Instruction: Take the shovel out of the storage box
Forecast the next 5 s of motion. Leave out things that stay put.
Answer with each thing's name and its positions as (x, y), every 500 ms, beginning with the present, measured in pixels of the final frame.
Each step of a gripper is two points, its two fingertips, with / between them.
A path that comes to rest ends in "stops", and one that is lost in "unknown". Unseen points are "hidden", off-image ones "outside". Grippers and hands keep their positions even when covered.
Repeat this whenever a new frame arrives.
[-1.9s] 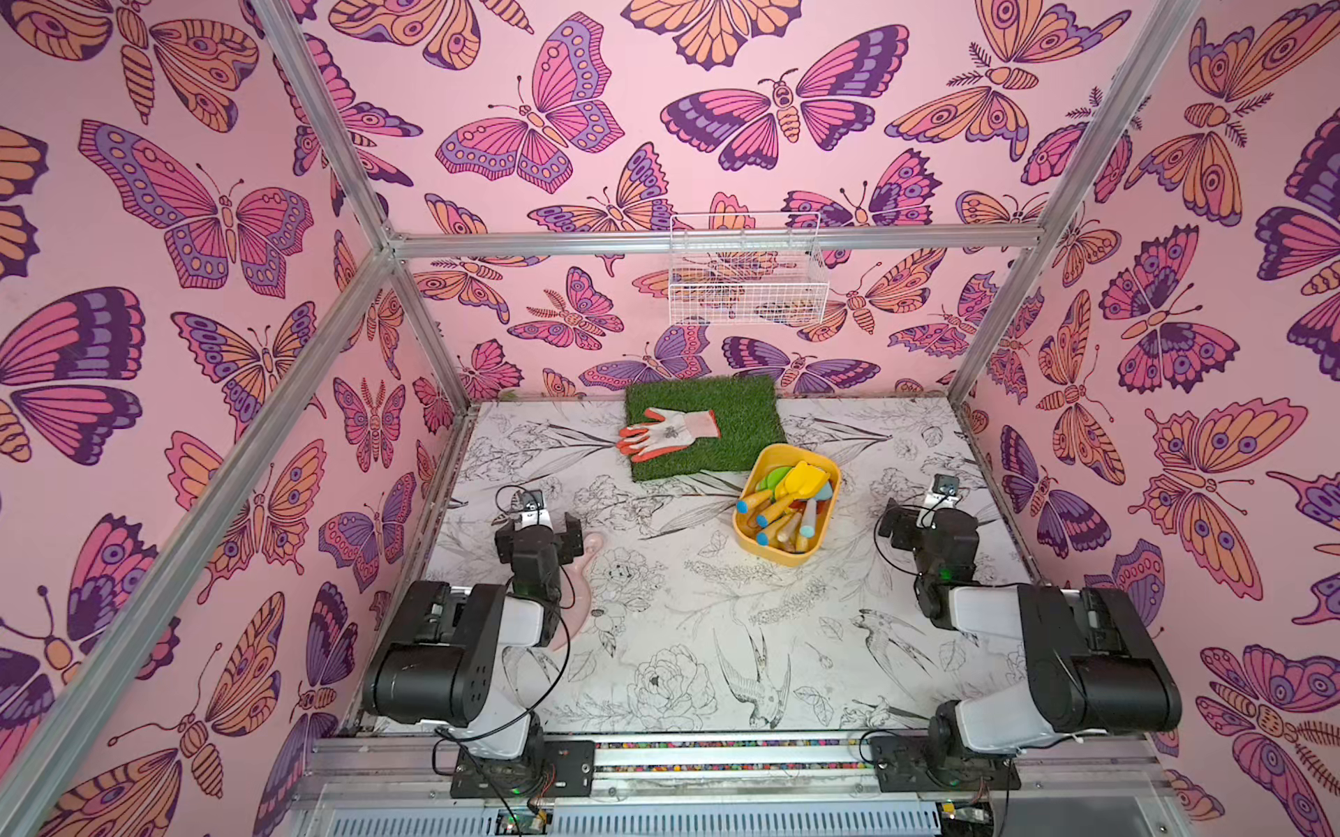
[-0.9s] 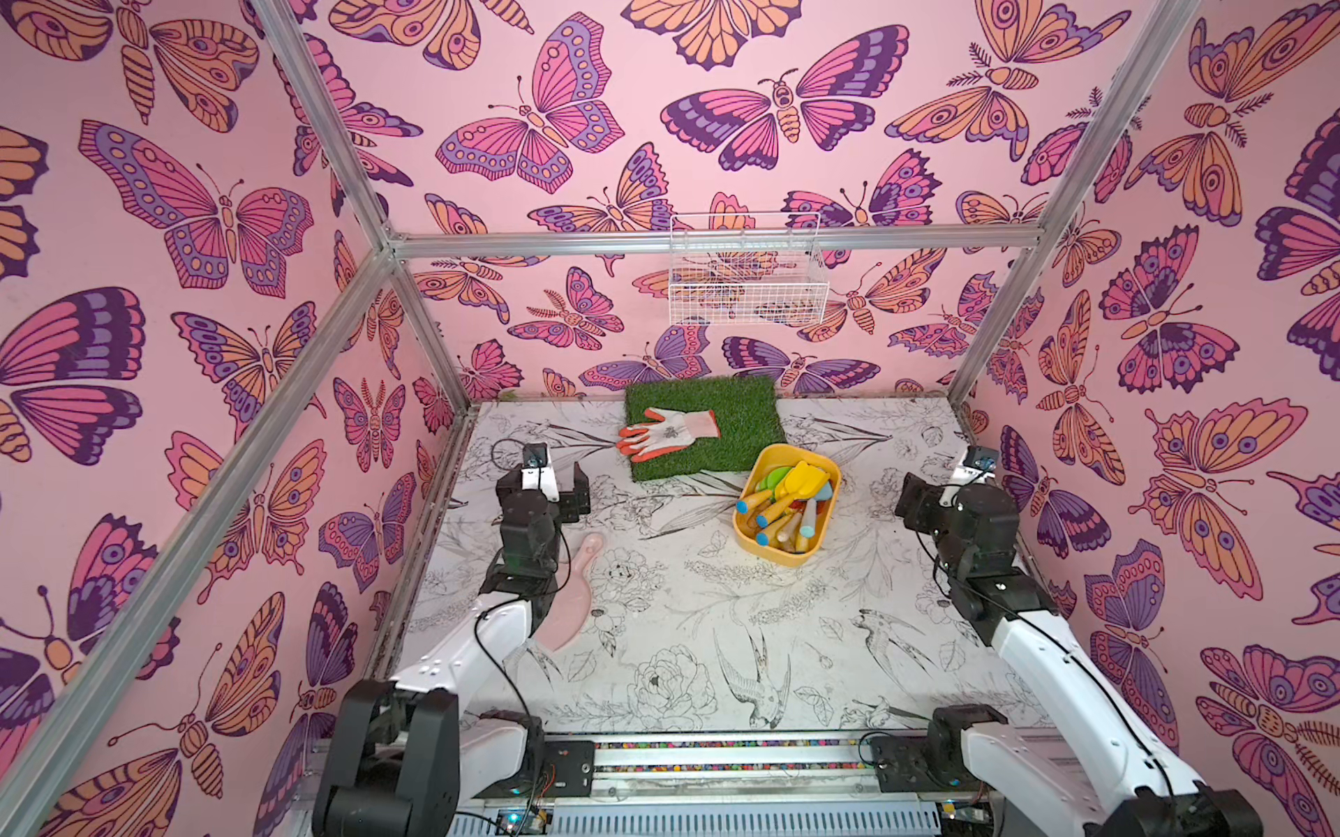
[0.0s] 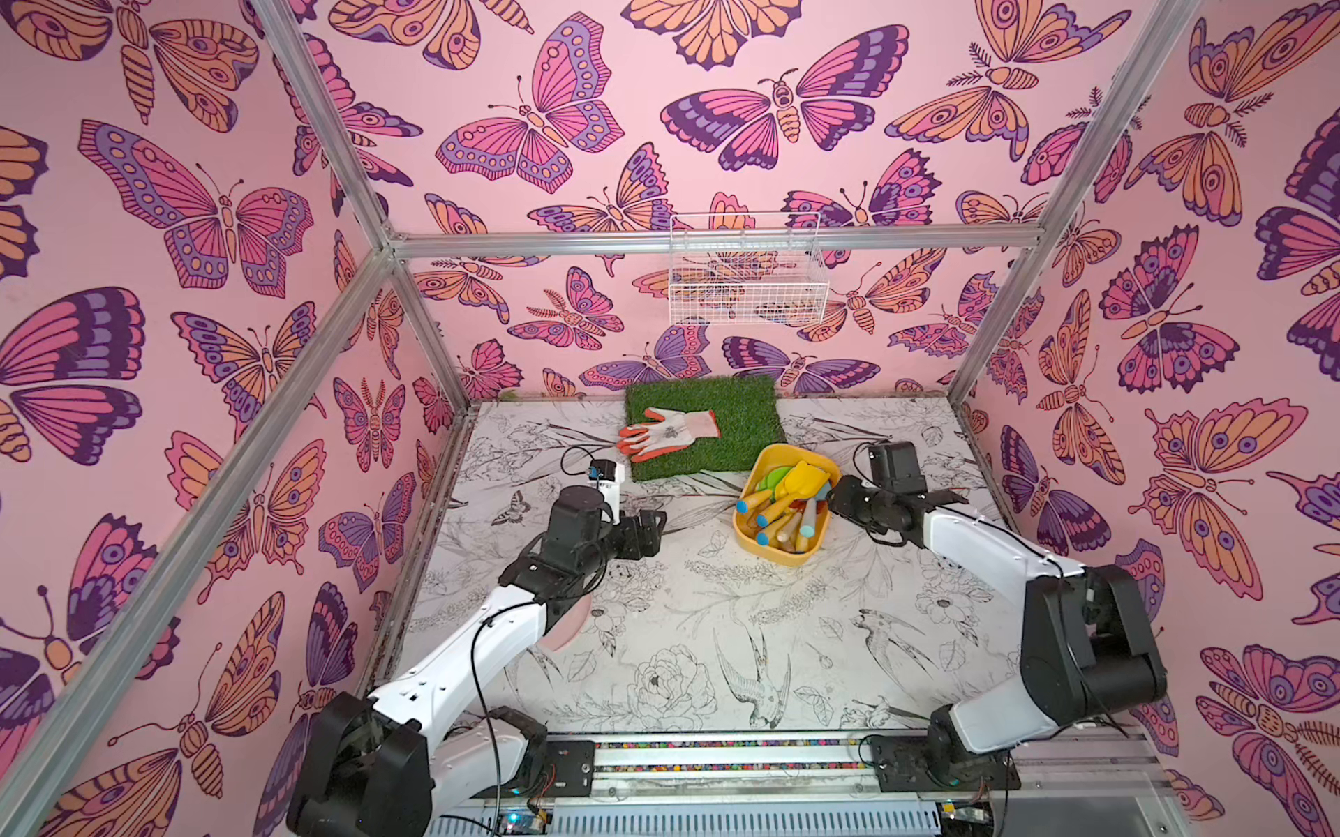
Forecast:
yellow storage box: (787, 504) (786, 506) (778, 514) (743, 557) (707, 563) (683, 567) (682, 567) (680, 566) (679, 563) stops
yellow square shovel with blue tip: (791, 492) (791, 493) (784, 502) (745, 544) (706, 552) (680, 557) (680, 557) (680, 555) (677, 551) stops
light blue trowel: (810, 504) (809, 506) (803, 514) (768, 552) (731, 557) (706, 561) (705, 561) (703, 559) (700, 552) stops
red shovel with wooden handle: (798, 511) (797, 512) (791, 520) (758, 563) (720, 568) (695, 571) (694, 571) (693, 569) (691, 564) stops
yellow scoop shovel with blue tip: (789, 508) (789, 511) (783, 521) (747, 565) (710, 571) (685, 575) (684, 575) (683, 574) (683, 570) stops
green trowel with blue tip: (764, 490) (763, 491) (757, 500) (716, 548) (680, 556) (655, 561) (655, 561) (652, 560) stops
robot's left gripper: (624, 514)/(664, 516) (630, 536)/(666, 541) (628, 539)/(665, 544) (621, 534)/(657, 538) (627, 542)/(658, 542) (626, 551)/(652, 549) (635, 555)/(651, 553) (639, 553)/(642, 553) (633, 553)/(636, 552) (618, 553)/(630, 547) (610, 535)/(630, 525)
robot's right gripper: (827, 497)/(846, 507) (819, 503)/(827, 508) (818, 514)/(821, 515) (783, 547)/(786, 548) (734, 563)/(737, 563) (716, 531)/(735, 533) (697, 562)/(715, 559) (684, 566)/(703, 563) (670, 563)/(686, 560) stops

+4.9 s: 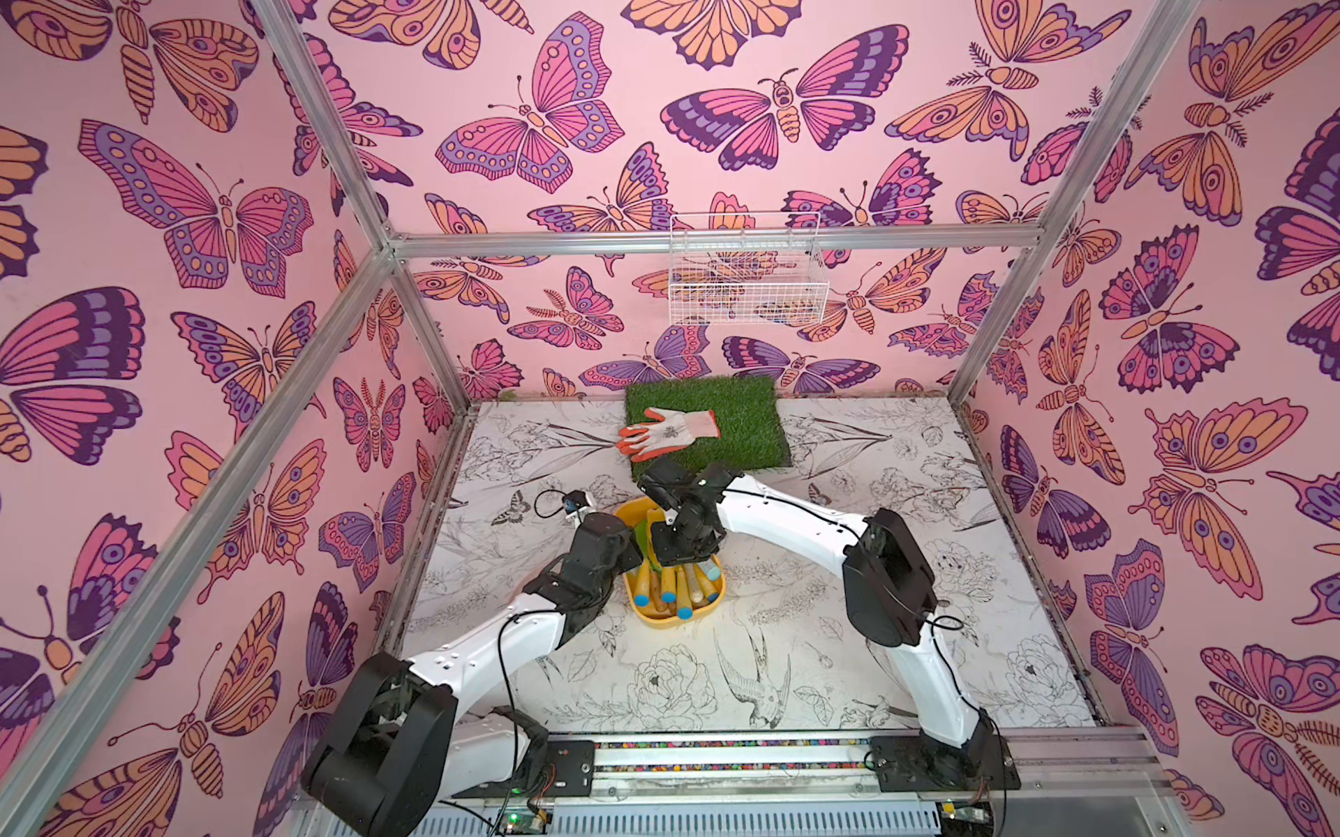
yellow square shovel with blue tip: (668, 548) (668, 548) (671, 545) (686, 526) (737, 488) (760, 496) (748, 506) stops
robot's right gripper: (661, 563)/(679, 560) (658, 565)/(677, 562) (666, 559)/(676, 558) (673, 536)/(683, 535) (731, 501)/(741, 503) (755, 510)/(765, 511) (745, 519)/(754, 520) (739, 520)/(748, 522) (734, 519)/(754, 523) (730, 515)/(753, 516) (710, 546)/(731, 540)

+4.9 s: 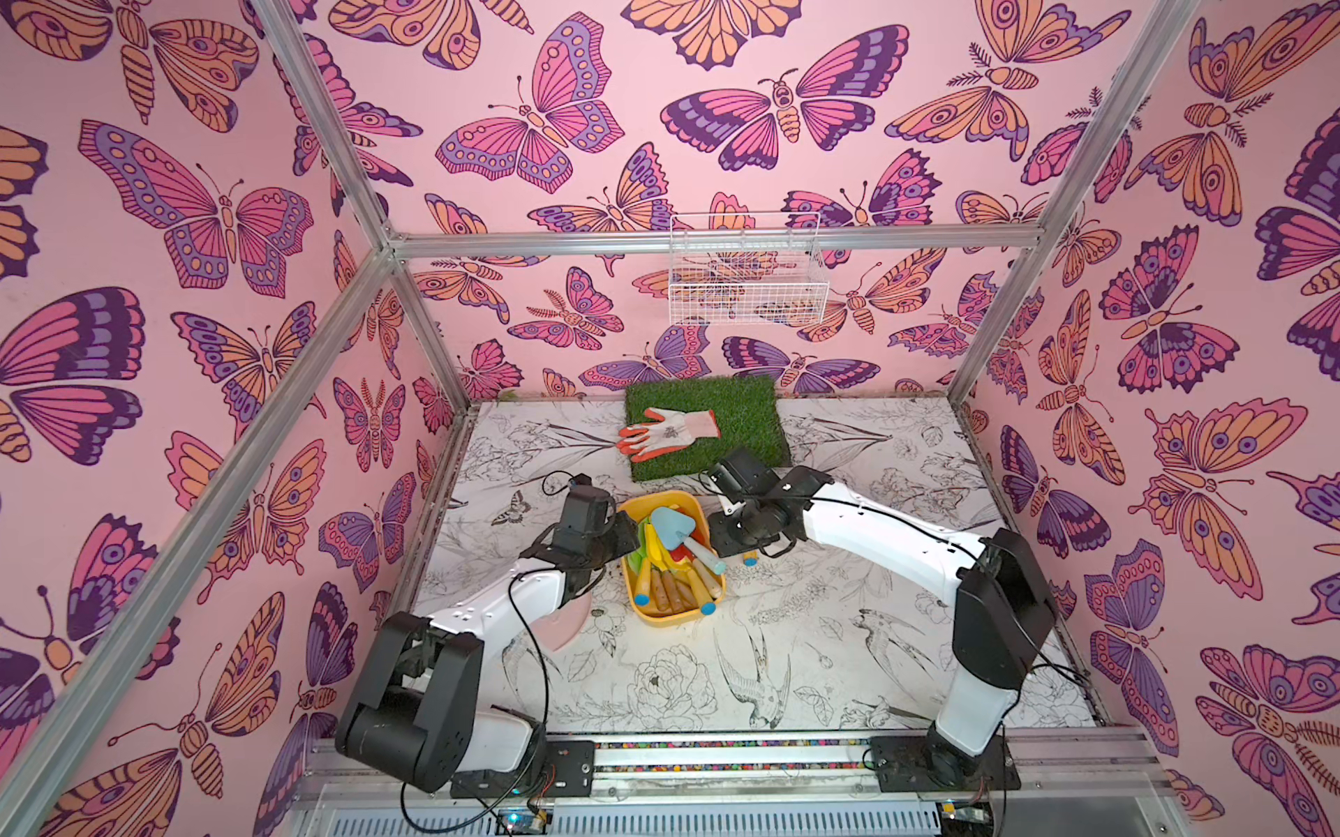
light blue trowel: (683, 538) (683, 538) (683, 538) (683, 538) (688, 526) (722, 488) (785, 479) (787, 498) stops
robot's right gripper: (711, 544)/(732, 539) (708, 562)/(731, 554) (701, 564)/(723, 556) (702, 570)/(719, 563) (705, 563)/(718, 559) (733, 534)/(747, 532) (789, 526)/(802, 530) (784, 532)/(796, 536) (788, 525)/(799, 531) (781, 531)/(793, 534) (777, 530)/(794, 536)

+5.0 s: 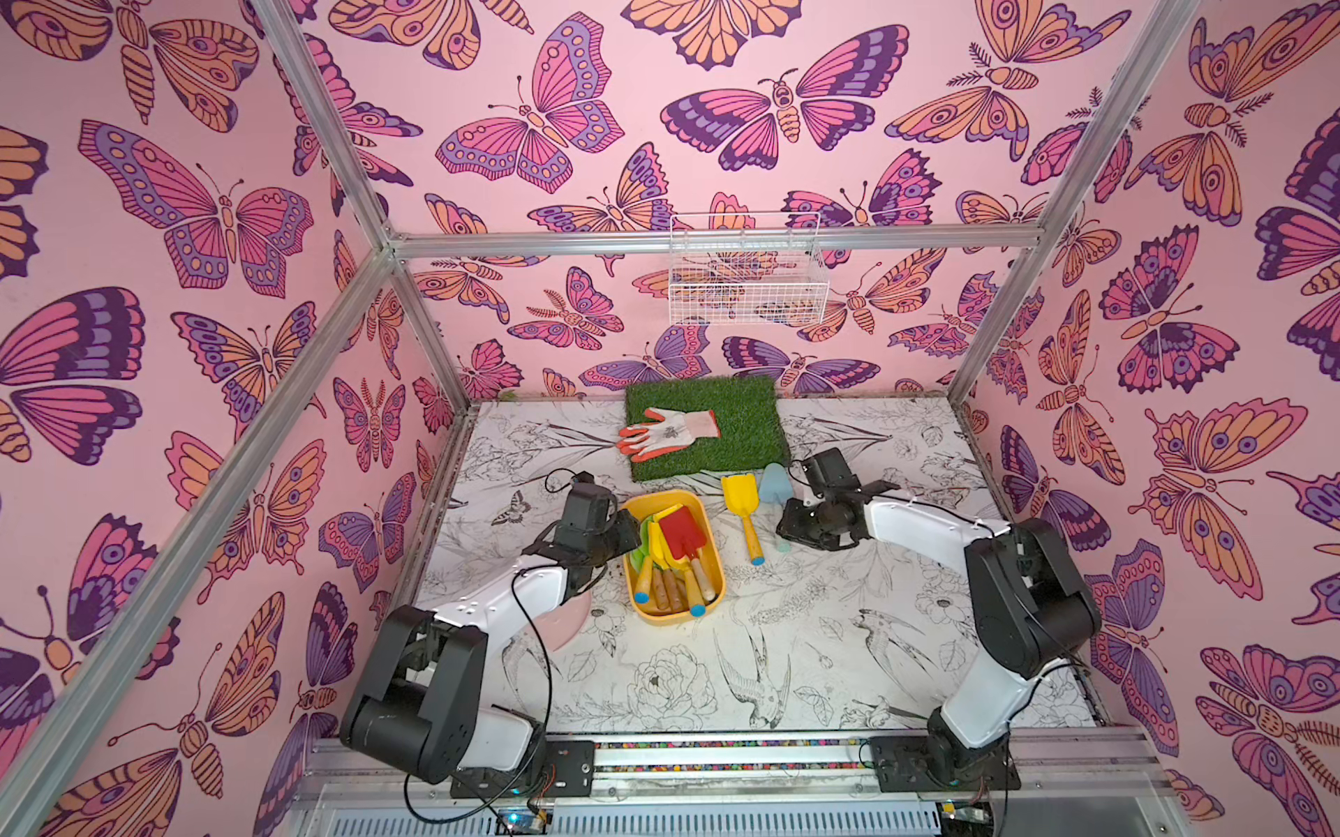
red shovel with wooden handle: (685, 548) (685, 548) (685, 548) (685, 548) (685, 548) (683, 548) (685, 547) (696, 537) (715, 521) (763, 504) (800, 505)
robot's right gripper: (777, 530)/(794, 536) (782, 526)/(801, 530) (715, 548)/(737, 543) (694, 571)/(715, 565) (689, 577)/(708, 572) (689, 578)/(708, 573) (692, 573)/(703, 571) (704, 569)/(715, 567) (719, 554)/(730, 552) (769, 532)/(781, 532) (801, 526)/(811, 528)

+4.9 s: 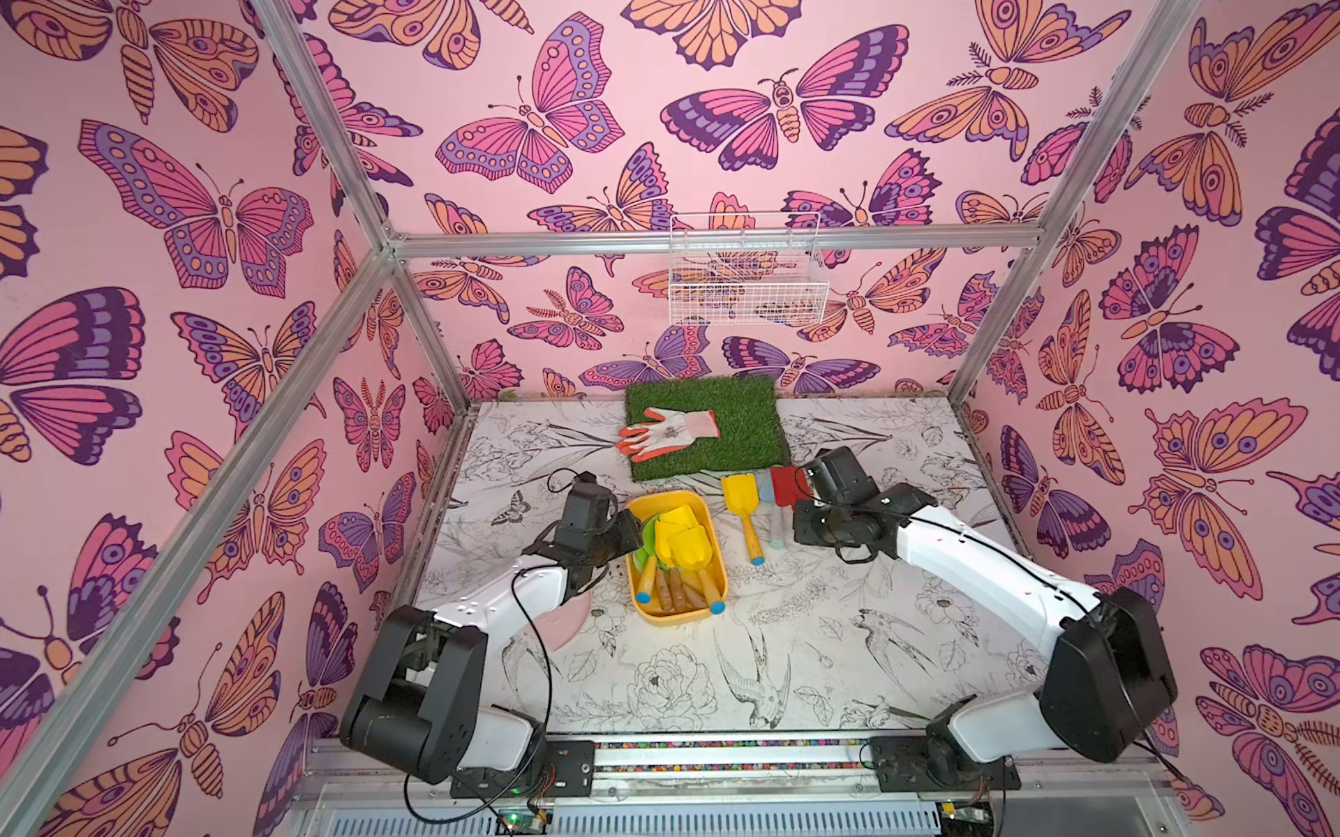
robot's right gripper: (797, 527)/(808, 528) (810, 532)/(820, 534) (818, 523)/(828, 525) (811, 522)/(821, 523) (809, 517)/(834, 520) (811, 519)/(834, 522) (753, 556)/(774, 549) (714, 575)/(739, 566) (696, 596)/(726, 587) stops

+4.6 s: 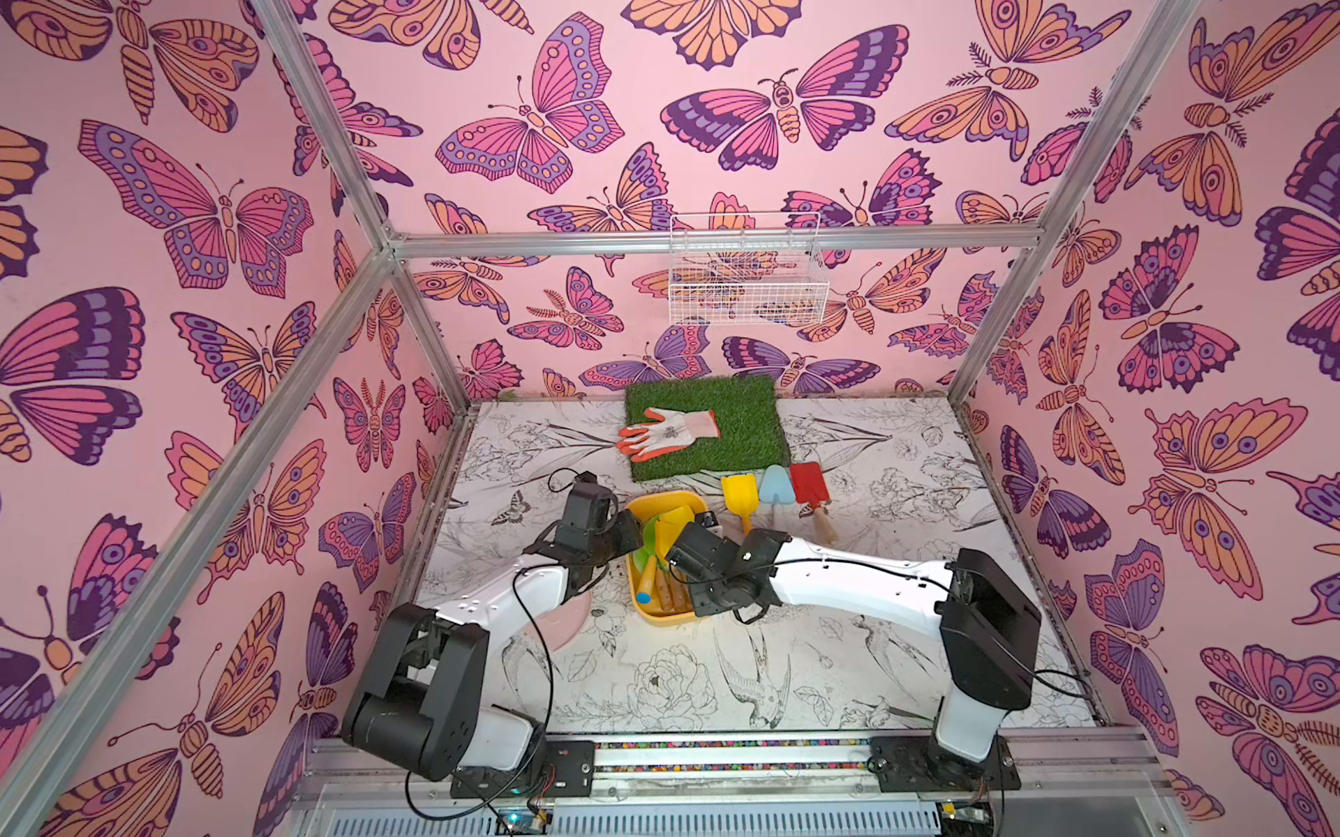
yellow scoop shovel with blue tip: (693, 561) (691, 561) (689, 561) (693, 552) (743, 521) (798, 505) (852, 490) (856, 498) (850, 494) (848, 494) hidden
robot's right gripper: (704, 595)/(720, 591) (705, 598)/(722, 593) (706, 600)/(720, 596) (712, 588)/(726, 584) (749, 567)/(764, 564) (821, 524)/(836, 524) (853, 518)/(866, 519) (858, 522)/(871, 524) (853, 515)/(865, 517) stops

